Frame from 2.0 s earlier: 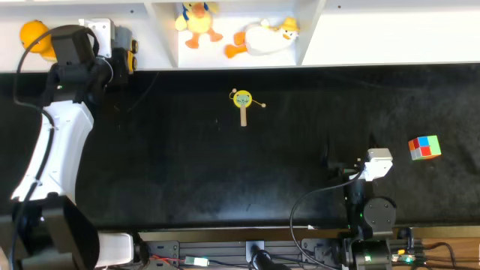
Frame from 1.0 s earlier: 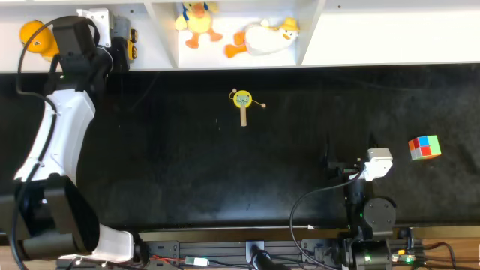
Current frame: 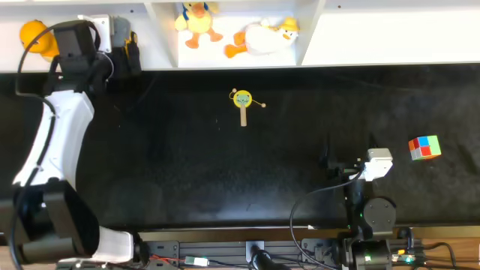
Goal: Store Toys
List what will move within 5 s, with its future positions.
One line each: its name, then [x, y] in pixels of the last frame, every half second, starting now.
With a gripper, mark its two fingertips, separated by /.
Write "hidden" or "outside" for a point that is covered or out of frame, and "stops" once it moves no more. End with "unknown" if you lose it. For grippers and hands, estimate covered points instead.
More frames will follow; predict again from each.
robot's left gripper: [100, 52]/[137, 50] [99, 73]/[137, 70] [84, 99]/[126, 94] [90, 110]/[134, 108] [94, 121]/[137, 119] [91, 133]/[133, 129] [97, 142]/[138, 136] stops

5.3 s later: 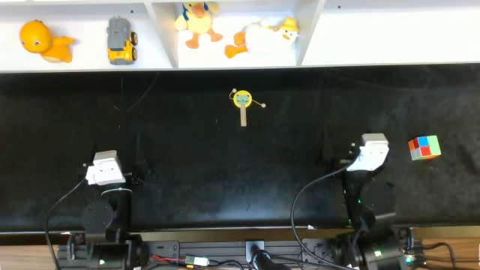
robot's right gripper: [326, 132]/[368, 131] [311, 135]/[355, 134] [286, 140]/[329, 143] [268, 133]/[307, 143] [250, 130]/[288, 140] [238, 120]/[276, 125] [232, 124]/[268, 126] [231, 123]/[266, 122] [235, 123]/[269, 121] [231, 119]/[264, 115] [234, 122]/[258, 118]

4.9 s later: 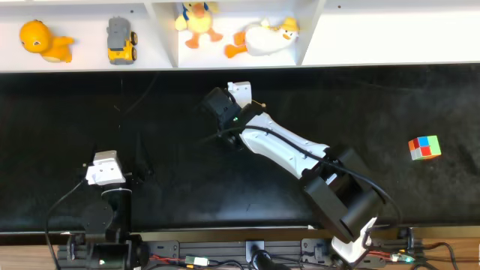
yellow rattle drum: [243, 105] [243, 105] [241, 105] hidden hidden hidden hidden hidden [347, 88] [346, 71] [345, 54]
robot's right gripper: [232, 121]/[260, 118] [241, 121]/[250, 120] [243, 121]/[247, 121] [253, 130]/[258, 129] [265, 129]/[270, 128] [300, 135]/[305, 135] [335, 136]/[340, 137] [350, 119]/[356, 120] [347, 107]/[352, 107] [345, 79]/[350, 78] [349, 68]/[355, 66]

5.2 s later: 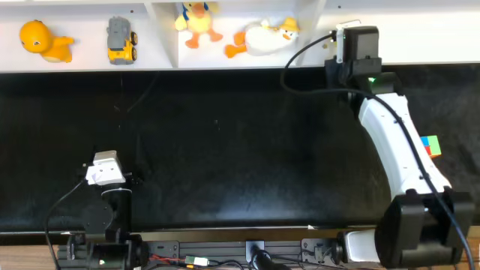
yellow rattle drum: [344, 47] [337, 37] stops
robot's right gripper: [345, 64]/[351, 63] [339, 50]/[344, 49] [335, 46]/[340, 44] [338, 51]/[344, 49] [336, 51]/[344, 49] [330, 54]/[348, 50] [328, 63]/[353, 59] [335, 72]/[360, 67] [333, 105]/[373, 102] [335, 108]/[376, 105] [343, 103]/[387, 101]

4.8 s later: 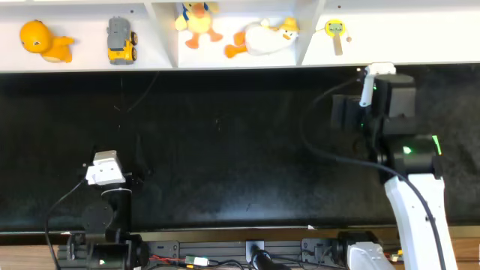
robot's right gripper: [340, 104]/[383, 102] [343, 103]/[388, 101] [367, 116]/[412, 121] [398, 145]/[445, 149] [410, 172]/[454, 164] [426, 170]/[469, 161] [409, 166]/[449, 159] [416, 164]/[456, 160] [416, 162]/[455, 158] [411, 158]/[449, 152] [414, 152]/[447, 150]

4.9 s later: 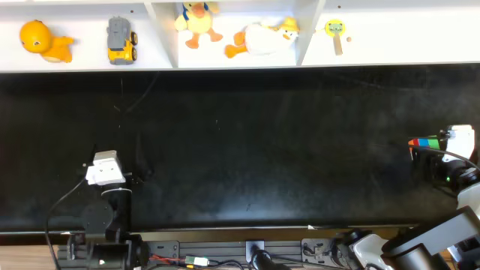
multicolored puzzle cube: [425, 148] [425, 148] [425, 148] [424, 148] [424, 148] [428, 146] [416, 133] [430, 104] [437, 77] [429, 53] [421, 47]
robot's right gripper: [415, 152]/[449, 149] [413, 153]/[446, 152] [413, 155]/[446, 154] [417, 154]/[440, 154] [420, 154]/[438, 154] [423, 153]/[442, 153] [412, 139]/[430, 138] [429, 109]/[450, 107] [434, 84]/[456, 80] [423, 60]/[444, 53] [417, 57]/[437, 51]

